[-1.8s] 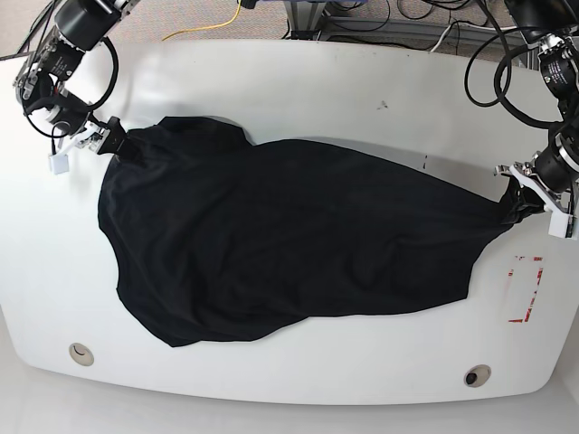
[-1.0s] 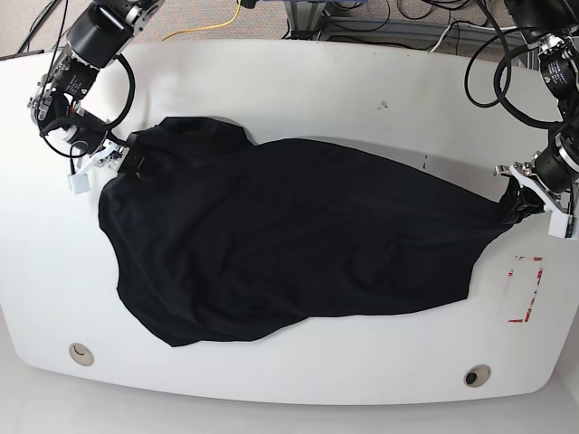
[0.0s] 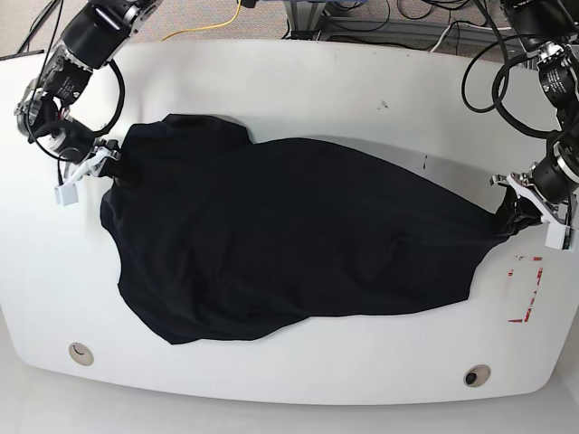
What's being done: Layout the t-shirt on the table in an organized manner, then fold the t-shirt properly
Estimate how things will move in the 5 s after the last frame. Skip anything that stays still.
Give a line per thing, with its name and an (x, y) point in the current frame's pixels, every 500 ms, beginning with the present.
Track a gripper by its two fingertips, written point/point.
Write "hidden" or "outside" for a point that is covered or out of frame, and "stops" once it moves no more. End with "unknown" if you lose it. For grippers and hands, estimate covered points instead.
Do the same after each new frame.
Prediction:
black t-shirt: (277, 231) (277, 219) (299, 253) (317, 339) (283, 367) (249, 395) (270, 367) (272, 290) (276, 222) (296, 191) (303, 173)
robot's left gripper: (501, 243)/(500, 242) (497, 238)/(496, 238) (510, 372)/(509, 371) outside outside outside outside (518, 335)/(517, 334) (525, 235)/(524, 235) (535, 155)/(534, 155) (531, 115)/(530, 115)
robot's right gripper: (132, 187)/(131, 186) (125, 167)/(123, 167) (84, 250)/(82, 250) (36, 355)/(35, 355) outside outside (5, 402)/(4, 402) (69, 229)/(68, 229) (113, 151)/(112, 151) (136, 109)/(135, 109) (153, 81)/(152, 81)

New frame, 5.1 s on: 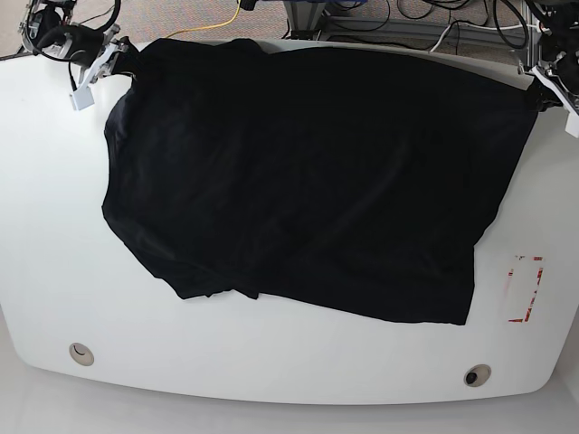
black t-shirt: (303, 170) (303, 173) (299, 187) (293, 198) (289, 207) (288, 207) (288, 207) (288, 207) (288, 207) stops
robot's left gripper: (532, 116)/(530, 116) (539, 126)/(537, 126) (543, 161)/(542, 161) (514, 199)/(513, 199) (519, 206)/(511, 205) (528, 216)/(494, 209) (533, 242)/(496, 231) (534, 246)/(496, 234) (533, 241)/(495, 229) (533, 241)/(495, 230) (527, 240)/(489, 229)
robot's right gripper: (153, 82)/(153, 82) (148, 94)/(147, 94) (143, 113)/(142, 113) (133, 138)/(132, 137) (126, 145)/(124, 145) (138, 152)/(111, 148) (145, 124)/(120, 122) (165, 120)/(140, 114) (159, 113)/(159, 113) (160, 131)/(160, 131) (144, 177)/(144, 177)

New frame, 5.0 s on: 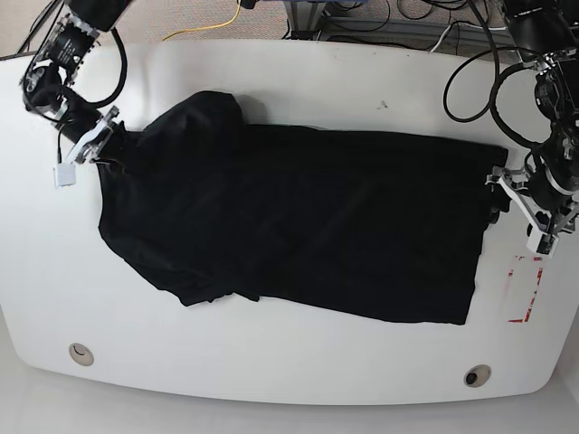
robot's left gripper: (527, 240)/(489, 229) (523, 232)/(485, 221) (520, 221)/(483, 209) (520, 223)/(482, 211) (510, 222)/(473, 209) (511, 222)/(474, 209) (511, 222)/(474, 209) (505, 221)/(468, 208) (506, 221)/(469, 208) (505, 221)/(468, 208) (497, 220)/(460, 206)
robot's right gripper: (144, 177)/(144, 177) (139, 208)/(139, 208) (147, 189)/(132, 182) (156, 135)/(139, 130) (144, 130)/(126, 123) (170, 146)/(150, 140) (162, 140)/(162, 139) (166, 159)/(166, 159) (174, 208)/(174, 208) (191, 238)/(185, 236) (157, 219)/(144, 215)

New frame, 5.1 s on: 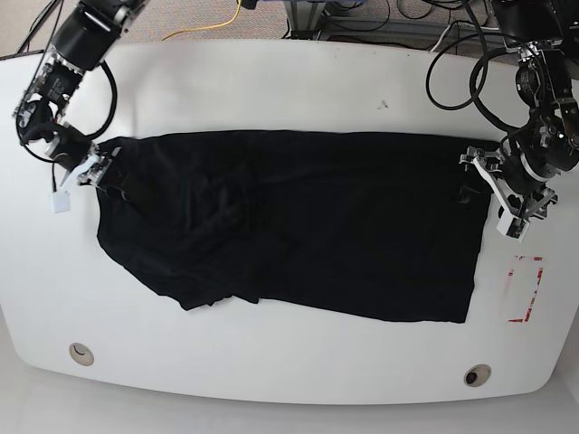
black t-shirt: (289, 217) (289, 217) (289, 217) (289, 217) (289, 217) (288, 215) (288, 215) (288, 215) (288, 215) (285, 207) (277, 183)
robot's left gripper: (497, 222)/(460, 208) (508, 238)/(468, 227) (508, 242)/(468, 232) (508, 242)/(468, 232) (507, 236)/(468, 227) (502, 194)/(467, 187) (505, 179)/(466, 173) (511, 168)/(474, 166) (492, 177)/(458, 172) (474, 171)/(471, 170) (459, 134)/(457, 133)
robot's right gripper: (145, 206)/(129, 203) (108, 170)/(75, 174) (108, 161)/(68, 163) (126, 161)/(86, 161) (115, 163)/(102, 162) (111, 162)/(108, 161) (111, 161)/(108, 161) (111, 161)/(108, 161) (111, 161)/(108, 161) (111, 161)/(108, 161) (97, 131)/(94, 131)

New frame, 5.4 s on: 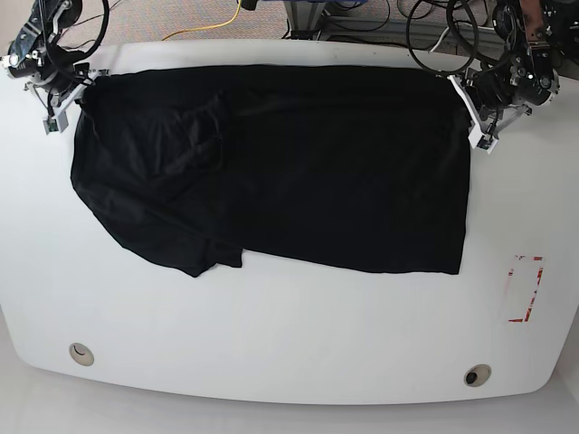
black t-shirt: (271, 164) (270, 148) stops
robot's left gripper: (459, 112)/(457, 111) (462, 100)/(459, 99) (477, 112)/(451, 101) (487, 152)/(459, 139) (499, 261)/(467, 251) (489, 288)/(461, 284) (476, 291)/(448, 287) (482, 285)/(453, 280) (482, 284)/(454, 279) (472, 264)/(446, 263) (476, 264)/(452, 268)
robot's right gripper: (86, 99)/(83, 99) (85, 86)/(82, 86) (99, 88)/(65, 89) (76, 115)/(30, 118) (89, 193)/(45, 195) (114, 236)/(72, 238) (132, 238)/(96, 233) (156, 243)/(119, 241) (146, 239)/(139, 239) (145, 237)/(144, 237) (144, 232)/(144, 232)

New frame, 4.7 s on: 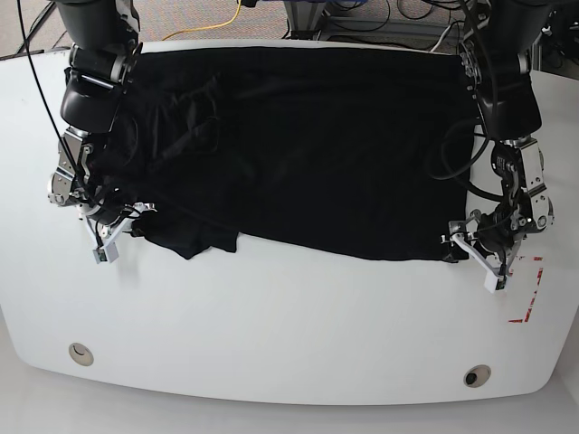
black t-shirt: (270, 148) (270, 148) (270, 148) (270, 148) (269, 149) (268, 150) (267, 152) (267, 153) (273, 144) (278, 128) (278, 123)
robot's left gripper: (474, 266)/(449, 267) (475, 262)/(451, 266) (468, 260)/(443, 262) (445, 260)/(440, 260) (442, 256)/(441, 256) (448, 267)/(447, 267) (449, 268)/(448, 268) (457, 264)/(456, 264) (469, 244)/(468, 243) (469, 202)/(468, 201) (465, 171)/(464, 170)
robot's right gripper: (144, 233)/(144, 233) (144, 232)/(144, 232) (143, 231)/(143, 231) (143, 231)/(142, 231) (138, 235)/(137, 235) (117, 253)/(117, 253) (101, 258)/(100, 258) (83, 256)/(82, 256) (96, 218)/(95, 218) (99, 177)/(98, 178) (107, 161)/(107, 161)

